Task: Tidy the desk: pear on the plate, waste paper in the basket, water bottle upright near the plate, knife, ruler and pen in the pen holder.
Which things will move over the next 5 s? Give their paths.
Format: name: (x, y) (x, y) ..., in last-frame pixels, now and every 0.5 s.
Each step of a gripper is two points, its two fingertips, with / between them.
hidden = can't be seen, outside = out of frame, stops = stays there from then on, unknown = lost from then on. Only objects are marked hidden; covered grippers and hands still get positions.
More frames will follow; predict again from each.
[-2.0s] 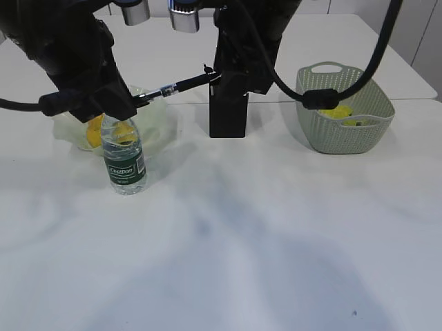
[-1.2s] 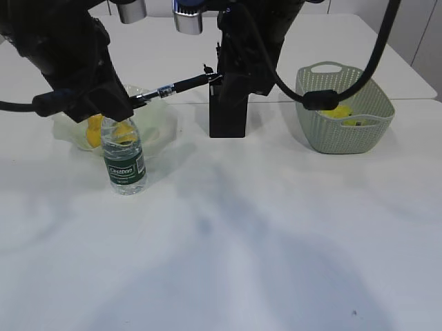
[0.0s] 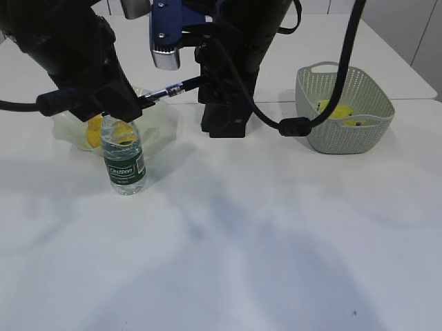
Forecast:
black pen: (169, 91) (174, 94) (176, 96) (173, 93) (173, 90) (183, 94) (192, 85) (195, 88) (184, 96) (174, 77) (169, 65)
robot's left gripper: (133, 108)/(134, 114) (141, 111)/(142, 117) (141, 111)/(142, 117) (137, 96)/(139, 102) (133, 103)/(134, 109) (142, 112)/(143, 117) (163, 96)/(165, 101) (165, 105)/(167, 110) (156, 111)/(158, 116) (145, 91)/(148, 94) (144, 86)/(147, 89)
robot's right gripper: (210, 126)/(206, 102) (208, 127)/(204, 103) (208, 127)/(204, 103) (225, 120)/(222, 97) (253, 118)/(254, 98) (290, 106)/(297, 88) (289, 106)/(297, 89) (286, 107)/(294, 90) (281, 109)/(291, 94) (263, 110)/(275, 97) (260, 110)/(272, 97)

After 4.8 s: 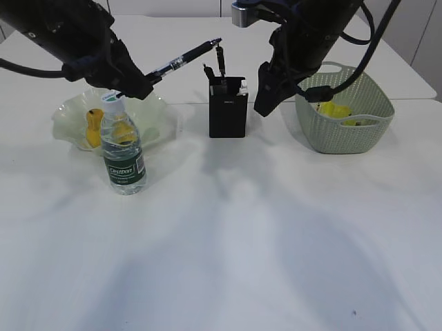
black pen: (169, 68) (169, 61) (151, 48) (152, 44) (156, 24) (148, 6) hidden (130, 1) hidden hidden hidden
robot's left gripper: (144, 87)/(147, 91) (143, 80)/(146, 84) (129, 69)/(132, 72) (132, 65)/(135, 68) (137, 53)/(141, 56) (138, 24)/(142, 26) outside outside outside outside outside
robot's right gripper: (261, 110)/(273, 97) (255, 109)/(267, 97) (258, 104)/(264, 88) (258, 94)/(264, 77) (259, 82)/(260, 62) (263, 69)/(263, 47) (262, 66)/(261, 38) (252, 62)/(252, 32) (252, 62)/(252, 32) (252, 54)/(252, 24) (247, 51)/(249, 21)

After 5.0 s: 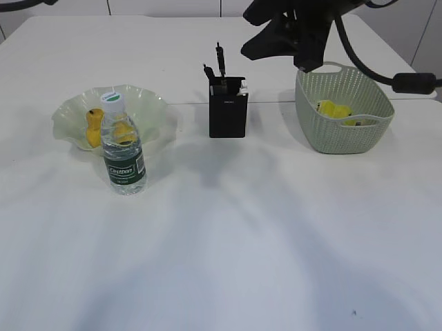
black pen: hidden (148, 1) (162, 1) (183, 11) (198, 47) (201, 61) (204, 75) (206, 82) (207, 86) stops
robot's left gripper: outside outside (162, 9)/(166, 11) (172, 37)/(176, 39) (182, 71)/(185, 74) (189, 85)/(193, 88) (187, 96)/(190, 99) (185, 103)/(187, 106) (187, 105)/(190, 108) (187, 108)/(189, 111) (186, 108)/(189, 111)
robot's right gripper: (247, 51)/(249, 21) (245, 51)/(245, 20) (242, 53)/(242, 22) (235, 51)/(234, 19) (236, 54)/(228, 19) (230, 68)/(214, 34) (230, 87)/(213, 56) (217, 96)/(199, 66) (207, 104)/(189, 74) (205, 113)/(188, 85) (200, 102)/(192, 88)

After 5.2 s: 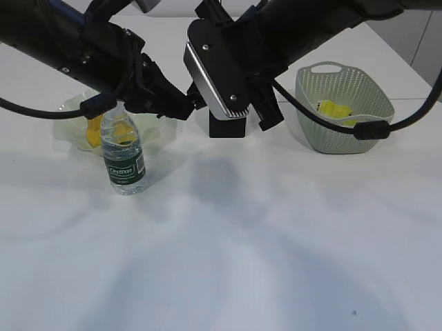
robot's left gripper: (187, 107)/(189, 110) (188, 108)/(191, 112) (188, 108)/(191, 111) (188, 108)/(191, 111) (188, 107)/(191, 110) (189, 104)/(192, 107) (189, 102)/(192, 105) (191, 100)/(194, 103) (190, 100)/(198, 107) (187, 99)/(200, 111) (178, 109)/(191, 124)
robot's right gripper: (199, 100)/(193, 90) (199, 100)/(195, 93) (198, 99)/(195, 93) (198, 99)/(194, 93) (198, 99)/(194, 92) (198, 97)/(195, 91) (198, 96)/(195, 89) (197, 95)/(194, 88) (196, 95)/(193, 88) stops

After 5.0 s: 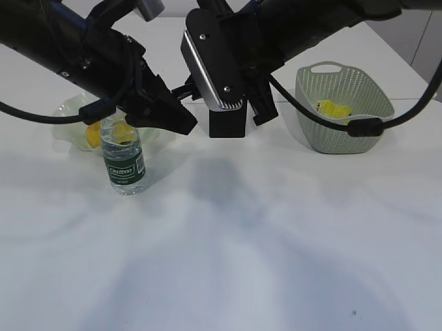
black pen: (203, 82) (206, 69) (222, 67) (242, 42) (240, 39) (236, 35) (232, 42) (229, 48) (222, 45) (215, 42) (212, 50)
robot's left gripper: (178, 108)/(192, 124) (165, 113)/(178, 129) (143, 107)/(156, 120) (140, 96)/(154, 109) (134, 81)/(148, 91) (132, 43)/(148, 47) (127, 26)/(143, 27) (127, 24)/(143, 24) (113, 34)/(129, 33) (119, 34)/(135, 33) (125, 25)/(141, 24)
robot's right gripper: (196, 91)/(193, 85) (199, 76)/(197, 70) (211, 72)/(210, 65) (228, 47)/(230, 42) (226, 43)/(229, 38) (224, 35)/(227, 31) (221, 43)/(224, 40) (220, 46)/(223, 44) (210, 44)/(214, 42) (205, 39)/(208, 37) (202, 46)/(205, 44)

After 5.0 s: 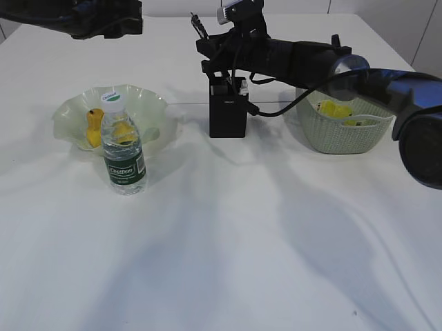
black pen: (212, 50) (211, 57) (213, 61) (215, 65) (221, 82) (220, 86) (218, 87) stops
robot's left gripper: (125, 25)/(141, 24) (123, 21)/(139, 20) (119, 19)/(136, 20) (120, 19)/(138, 21) (120, 12)/(138, 13) (122, 7)/(140, 8) (123, 3)/(141, 4) outside stops
robot's right gripper: (202, 45)/(205, 43) (202, 53)/(205, 51) (206, 59)/(209, 57) (206, 59)/(210, 57) (204, 61)/(214, 55) (203, 48)/(213, 43) (203, 25)/(214, 20) (199, 9)/(209, 3) (203, 8)/(213, 3) (205, 6)/(215, 1) (207, 13)/(217, 7)

